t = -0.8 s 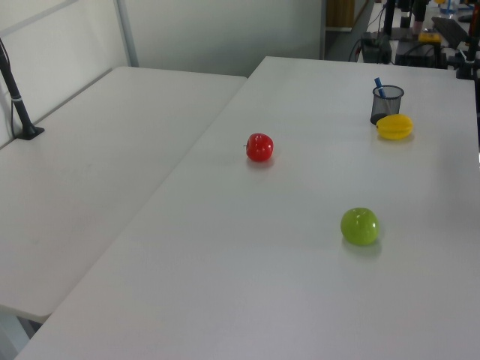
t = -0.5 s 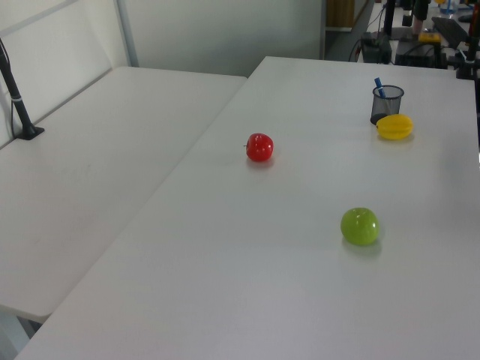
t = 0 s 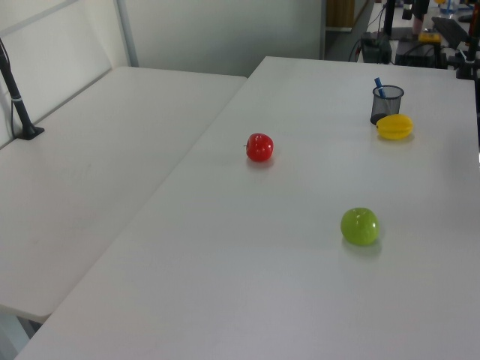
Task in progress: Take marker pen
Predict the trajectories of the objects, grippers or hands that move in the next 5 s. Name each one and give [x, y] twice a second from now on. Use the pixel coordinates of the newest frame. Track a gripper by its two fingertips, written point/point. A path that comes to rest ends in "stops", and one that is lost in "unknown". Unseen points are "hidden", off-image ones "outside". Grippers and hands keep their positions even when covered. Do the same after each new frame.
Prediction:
blue and white marker pen: [385, 99] [385, 99] [385, 99] [385, 99] [385, 99] [384, 99] [381, 84] [378, 61] [385, 58] [389, 96] [388, 136]
gripper: [422, 12]/[407, 18] [416, 7]/[398, 13] [402, 39]/[382, 46] [395, 61]/[377, 68] [383, 79]/[370, 85] [376, 84]/[371, 86] [372, 69]/[369, 71] [371, 35]/[368, 36] [374, 36]/[371, 37] [368, 78]/[366, 80] [361, 132]/[359, 135]

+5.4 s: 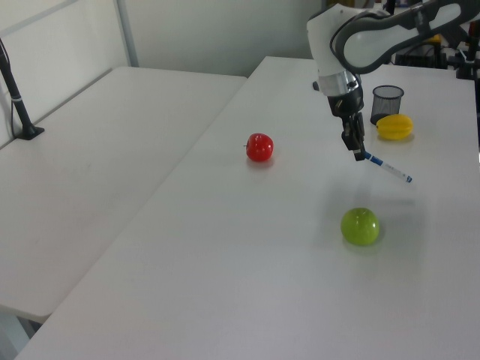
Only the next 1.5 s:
blue and white marker pen: [388, 167] [385, 178] [383, 188] [383, 188]
gripper: [362, 156]/[361, 159] [360, 169]/[359, 173] [361, 171]/[359, 178] [357, 143]/[350, 161]

